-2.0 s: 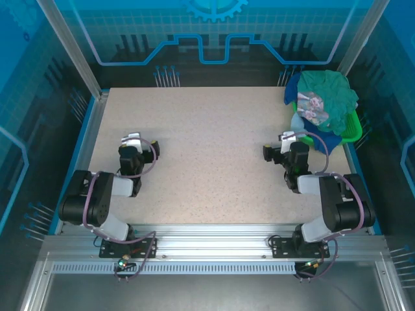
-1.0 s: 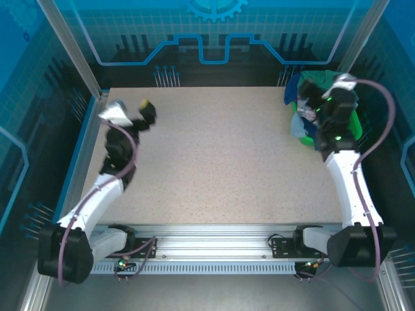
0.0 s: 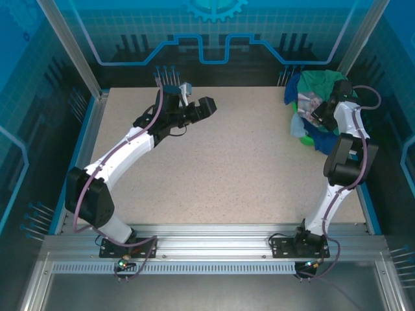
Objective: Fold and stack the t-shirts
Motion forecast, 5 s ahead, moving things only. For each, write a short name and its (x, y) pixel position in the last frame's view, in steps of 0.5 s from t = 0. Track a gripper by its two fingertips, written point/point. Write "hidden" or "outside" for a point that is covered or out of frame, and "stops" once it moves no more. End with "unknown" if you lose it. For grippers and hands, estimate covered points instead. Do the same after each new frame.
green t-shirt: (326, 102) (323, 98) (233, 102) (170, 133) (160, 141) (160, 141) (181, 130) (217, 111) (203, 142) (198, 151) (198, 151)
robot's left gripper: (198, 114)/(214, 106) (197, 112)/(213, 105) (168, 107)/(186, 97) (145, 137)/(160, 127) (168, 140)/(185, 136) (163, 141)/(172, 141) (174, 120)/(175, 120) (209, 82)/(209, 82) (134, 122)/(145, 115) (170, 154)/(184, 147) (189, 154)/(200, 147)
robot's right gripper: (316, 118)/(324, 125) (321, 100)/(321, 100) (231, 54)/(231, 54) (181, 137)/(192, 136) (222, 134)/(232, 136) (231, 126)/(241, 129) (235, 126)/(243, 129) (261, 112)/(269, 116) (245, 124)/(255, 126) (236, 145)/(246, 147) (234, 150)/(242, 154)

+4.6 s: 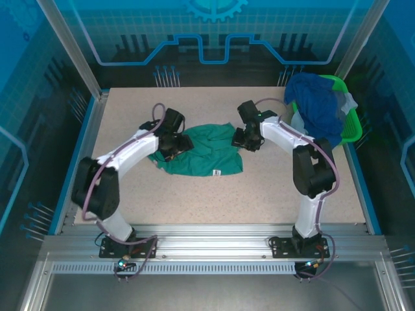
green t-shirt: (198, 151) (198, 151) (197, 149) (192, 138) (187, 126) (200, 137) (200, 137) (200, 137) (193, 150) (195, 153) (193, 150)
robot's left gripper: (174, 156)/(189, 149) (192, 151)/(201, 145) (195, 140)/(195, 140) (161, 93)/(161, 93) (127, 90)/(129, 87) (167, 151)/(176, 143) (179, 148)/(184, 141) (169, 138)/(169, 137) (154, 195)/(160, 187) (155, 180)/(164, 170) (161, 171)/(161, 170)
robot's right gripper: (236, 146)/(245, 149) (234, 151)/(241, 154) (239, 147)/(239, 147) (250, 115)/(250, 115) (267, 131)/(267, 131) (264, 152)/(264, 152) (264, 153)/(264, 153) (265, 150)/(265, 150) (270, 156)/(270, 156) stops

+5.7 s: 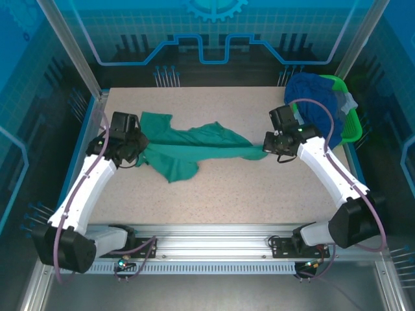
green t-shirt: (191, 145) (194, 151) (197, 158) (198, 160) (198, 160) (199, 161) (200, 162) (199, 168) (199, 172) (200, 166) (195, 136)
robot's left gripper: (140, 144)/(140, 144) (141, 154)/(142, 153) (147, 150)/(147, 150) (155, 171)/(164, 165) (168, 199)/(176, 192) (171, 200)/(175, 197) (160, 180)/(160, 180) (144, 193)/(144, 193) (146, 194)/(146, 193) (149, 190)/(149, 189) (141, 91)/(141, 90)
robot's right gripper: (273, 147)/(273, 147) (279, 150)/(279, 150) (272, 160)/(272, 160) (267, 175)/(267, 175) (269, 182)/(269, 182) (269, 182)/(269, 182) (268, 187)/(268, 187) (266, 198)/(276, 201) (252, 205)/(263, 209) (254, 204)/(254, 204) (255, 108)/(255, 108)

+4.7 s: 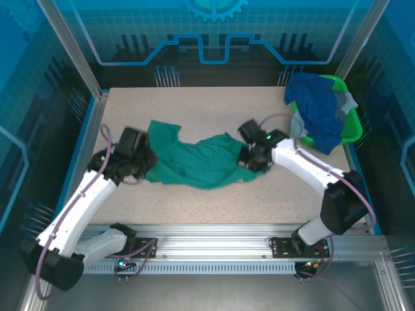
green t-shirt: (200, 161) (191, 120) (190, 102) (190, 76) (190, 51) (209, 130) (209, 134) (205, 138) (197, 146) (195, 148) (199, 153)
robot's left gripper: (151, 162)/(151, 161) (132, 72)/(133, 72) (91, 22)/(92, 22) (115, 8)/(115, 8) (106, 6)/(106, 6) (144, 184)/(150, 173) (158, 145)/(160, 141) (160, 144)/(163, 141) (145, 170)/(148, 165) (158, 123)/(161, 118) (175, 153)/(175, 152)
robot's right gripper: (246, 167)/(246, 167) (258, 98)/(258, 98) (272, 77)/(272, 77) (250, 50)/(250, 50) (261, 40)/(261, 40) (234, 167)/(243, 171) (246, 156)/(252, 159) (241, 161)/(247, 164) (230, 161)/(238, 163) (237, 148)/(245, 150) (246, 155)/(253, 157)

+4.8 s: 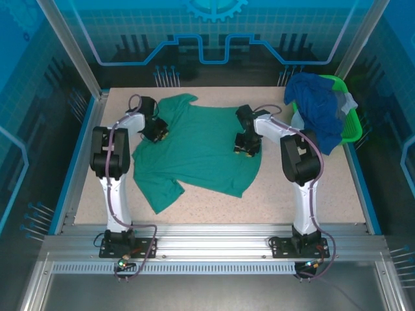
green t-shirt: (195, 148) (205, 160) (205, 160) (205, 160) (206, 161) (206, 162) (207, 164) (207, 164) (207, 164) (205, 161) (204, 159)
robot's left gripper: (165, 137)/(166, 136) (168, 142)/(174, 137) (155, 120)/(160, 113) (164, 122)/(170, 118) (170, 118)/(170, 118) (183, 153)/(191, 152) (173, 128)/(182, 125) (189, 137)/(194, 136) (188, 140)/(194, 140) (181, 120)/(182, 120) (156, 108)/(172, 106)
robot's right gripper: (239, 153)/(246, 155) (253, 157)/(261, 158) (251, 154)/(259, 155) (249, 154)/(257, 155) (248, 154)/(256, 155) (248, 155)/(256, 157) (248, 156)/(256, 157) (248, 157)/(255, 159) (247, 157)/(255, 159) (247, 157)/(255, 159) (243, 155)/(252, 158)

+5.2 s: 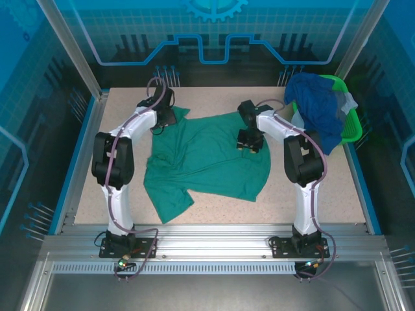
green t-shirt: (204, 159) (203, 157) (202, 151) (203, 150) (203, 150) (202, 145) stops
robot's left gripper: (157, 124)/(169, 121) (166, 132)/(168, 131) (169, 111)/(172, 108) (166, 108)/(172, 101) (169, 151)/(174, 144) (170, 138)/(175, 132) (156, 149)/(166, 140) (161, 207)/(168, 199) (169, 200)/(170, 200) (164, 201)/(164, 200) (163, 201)/(163, 201)
robot's right gripper: (242, 150)/(250, 152) (236, 131)/(243, 133) (243, 125)/(249, 129) (246, 124)/(253, 128) (250, 153)/(256, 157) (246, 148)/(252, 151) (256, 145)/(264, 149) (253, 172)/(261, 176) (256, 174)/(265, 177) (254, 177)/(261, 181) (254, 179)/(254, 179)

